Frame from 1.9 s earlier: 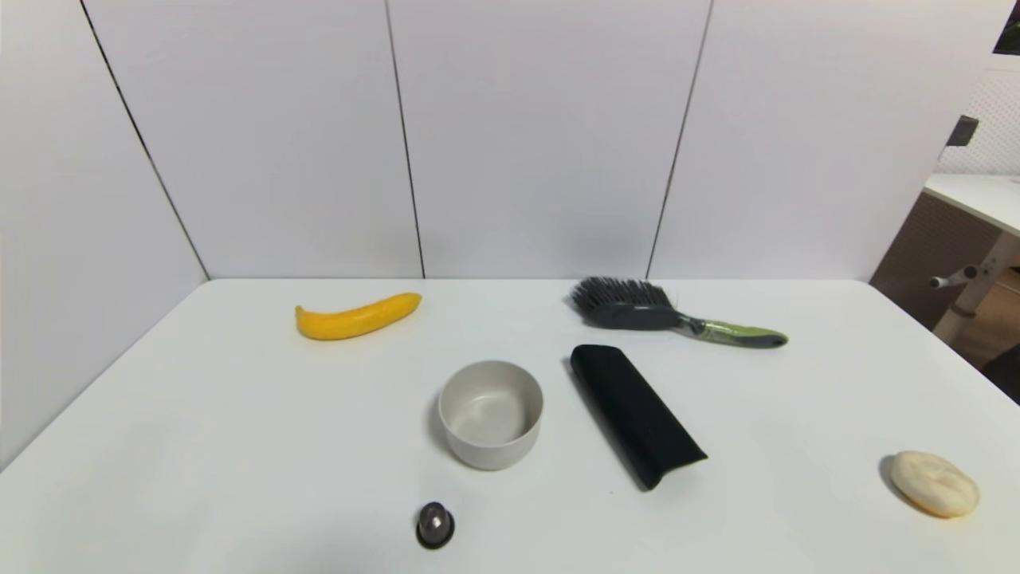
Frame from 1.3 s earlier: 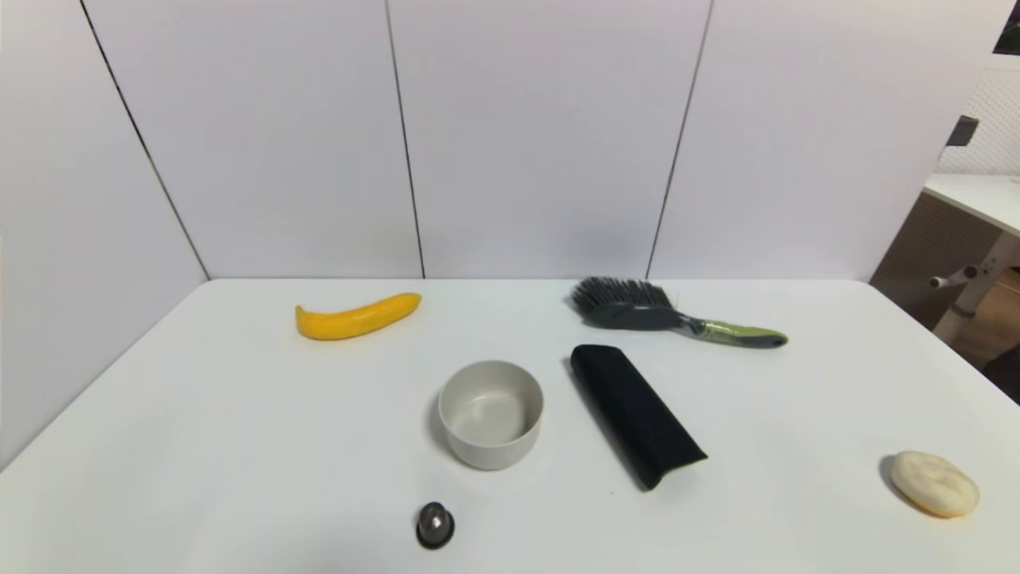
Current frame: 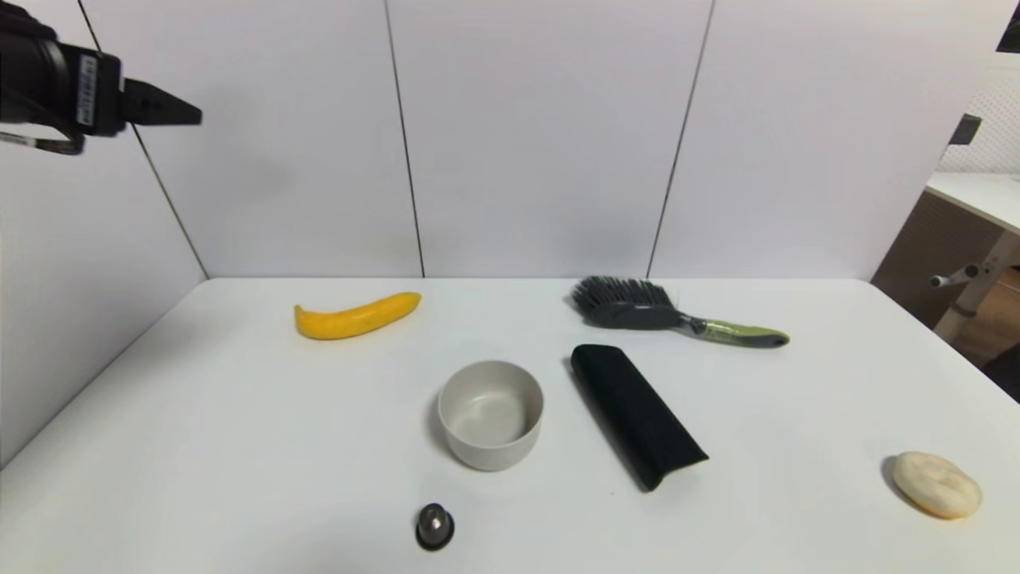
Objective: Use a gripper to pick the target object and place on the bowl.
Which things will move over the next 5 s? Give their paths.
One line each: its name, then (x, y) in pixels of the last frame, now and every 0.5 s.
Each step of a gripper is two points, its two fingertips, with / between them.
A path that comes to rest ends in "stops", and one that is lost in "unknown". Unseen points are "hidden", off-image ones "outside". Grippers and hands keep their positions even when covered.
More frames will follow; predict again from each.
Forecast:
yellow banana: (359, 319) (359, 319) (359, 319) (359, 319) (359, 319) (359, 319) (358, 318) (356, 315) (343, 286) (363, 293) (414, 312)
black robot gripper: (201, 120)/(201, 112) (272, 221)/(273, 215) (326, 293)/(320, 273) (352, 308)/(338, 265) (362, 319)/(353, 275) (362, 338)/(356, 295) (362, 344)/(355, 305) (361, 333)/(349, 307) (348, 306)/(335, 278) (364, 320)/(356, 282) (417, 340)/(407, 302)

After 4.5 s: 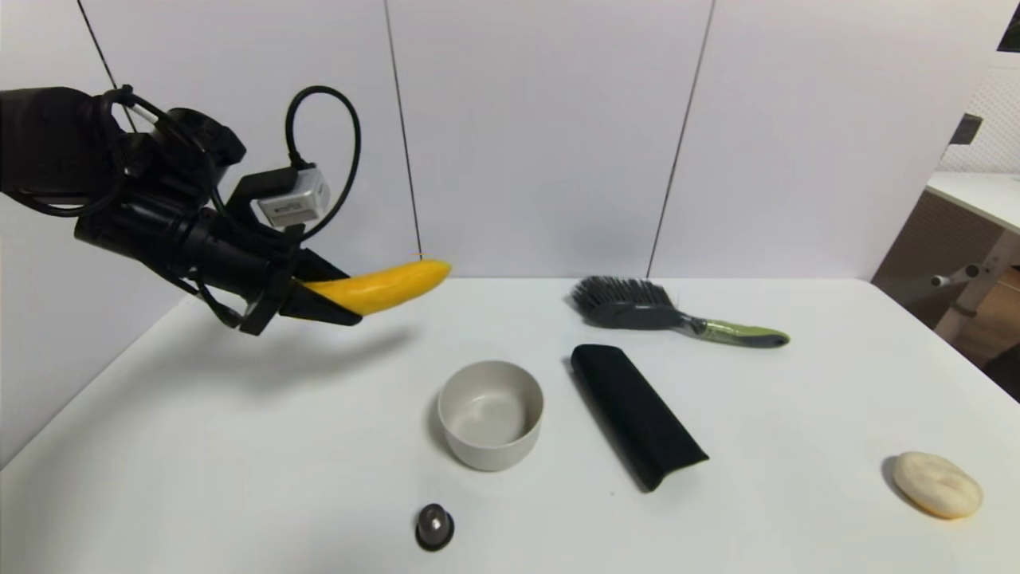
yellow banana: (360, 292) (411, 311) (461, 330) (509, 348) (520, 360) (526, 371) (544, 390) stops
black robot gripper: (360, 319)/(352, 281) (413, 339)/(403, 301) (467, 359)/(454, 321) (517, 379)/(503, 340) (529, 389)/(512, 350) (534, 401)/(518, 360) (540, 406)/(522, 347) (544, 384)/(521, 315) (545, 348)/(515, 273) (414, 272)/(355, 206) (284, 196)/(194, 139)

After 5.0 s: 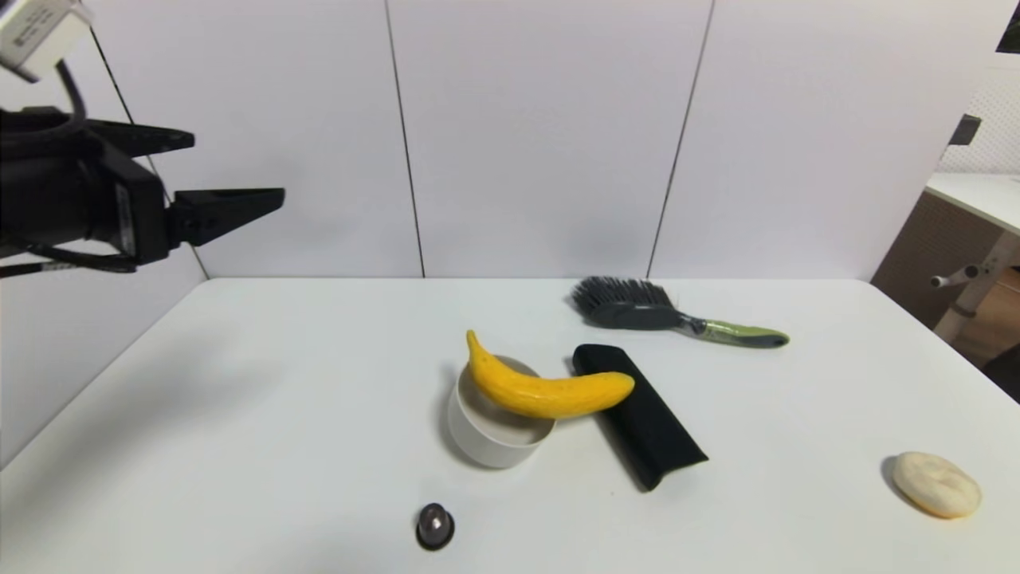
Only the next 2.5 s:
black robot gripper: (284, 196)/(194, 139) (169, 362)/(62, 311) outside outside outside outside

